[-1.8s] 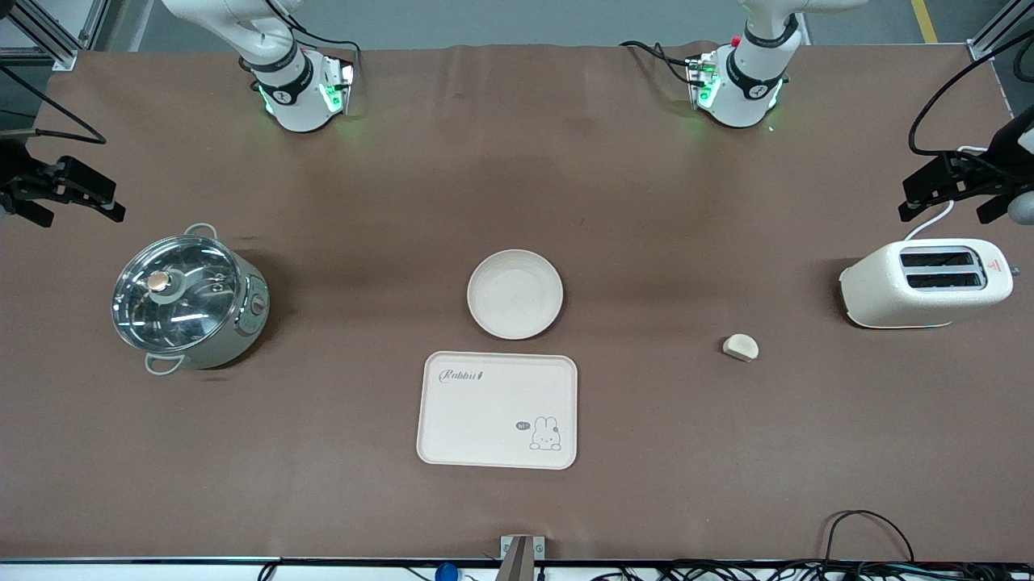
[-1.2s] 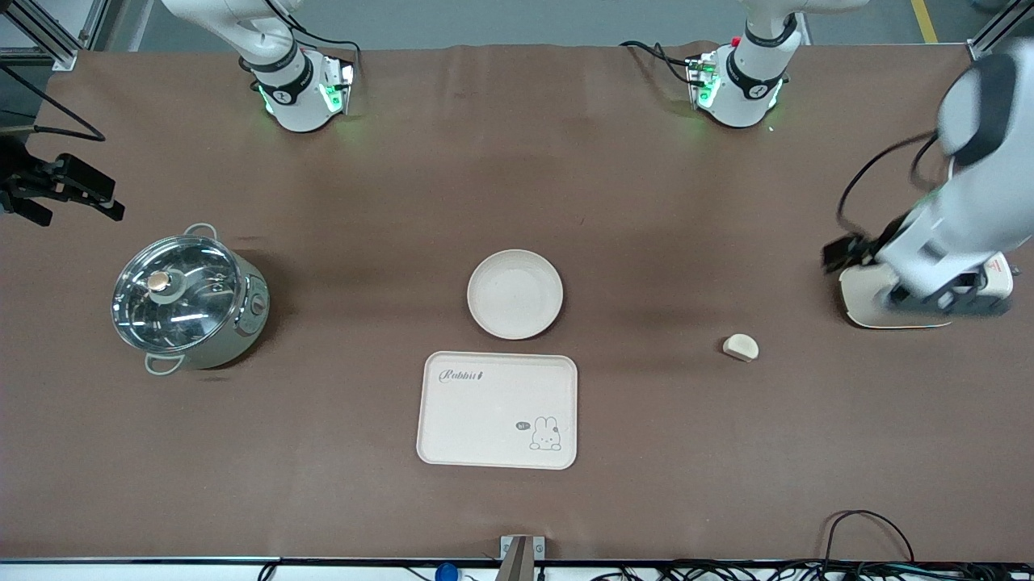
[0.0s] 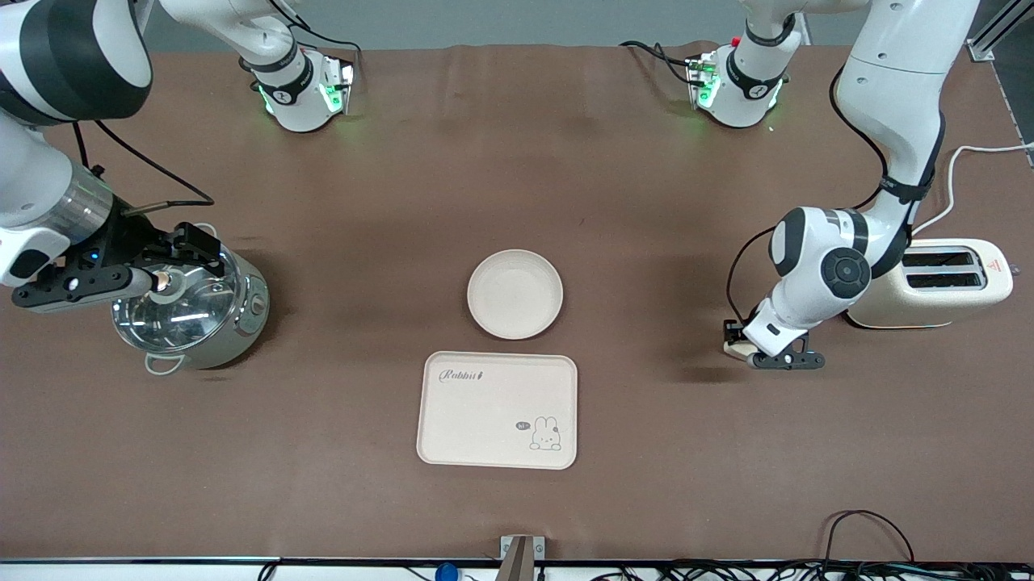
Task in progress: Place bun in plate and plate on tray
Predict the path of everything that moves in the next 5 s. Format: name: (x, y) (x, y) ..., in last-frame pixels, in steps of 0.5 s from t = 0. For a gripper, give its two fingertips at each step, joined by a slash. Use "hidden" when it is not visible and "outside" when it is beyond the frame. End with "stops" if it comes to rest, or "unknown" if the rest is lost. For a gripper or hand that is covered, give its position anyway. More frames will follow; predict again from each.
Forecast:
small white bun: (740, 347) (724, 345) (592, 311) hidden (514, 276) stops
robot's left gripper: (729, 342)/(751, 342) (724, 345)/(728, 345) (594, 304)/(600, 302) (510, 274)/(522, 269) (521, 301)/(563, 290) (688, 332)/(744, 329) (795, 268)/(863, 267) (887, 231)/(963, 232) (871, 225)/(945, 228) stops
robot's right gripper: (158, 284)/(219, 271) (168, 296)/(228, 283) (184, 315)/(243, 302) (210, 329)/(266, 316) (228, 329)/(282, 317) (317, 328)/(364, 313) (398, 323)/(438, 309) (444, 314)/(473, 303) (465, 309)/(488, 298) (465, 310)/(486, 300) (466, 315)/(482, 307)

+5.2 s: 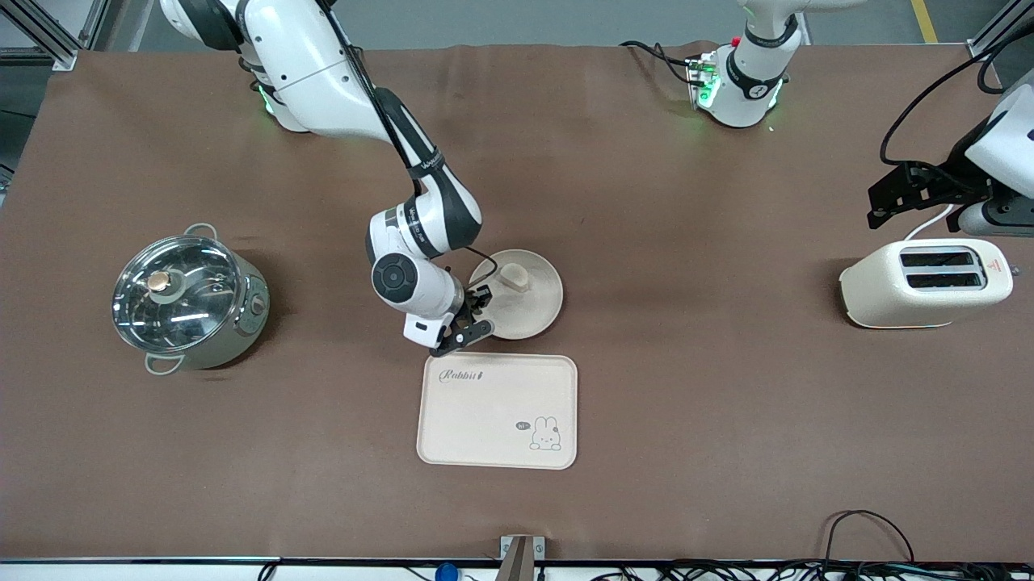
small white bun: (514, 276) (509, 287) (504, 299) (500, 312) (505, 338) (511, 364) (515, 386) stops
round cream plate: (515, 294) (509, 306) (502, 318) (497, 332) (500, 358) (504, 384) (507, 405) stops
robot's right gripper: (469, 313)/(478, 309) (472, 313)/(474, 312) (469, 312)/(471, 311) (438, 346)/(441, 345) (440, 385)/(442, 385) (465, 399)/(467, 399) (459, 402)/(461, 402) (453, 404)/(466, 404) (376, 405)/(417, 400) (268, 382)/(318, 374) (172, 343)/(226, 329)

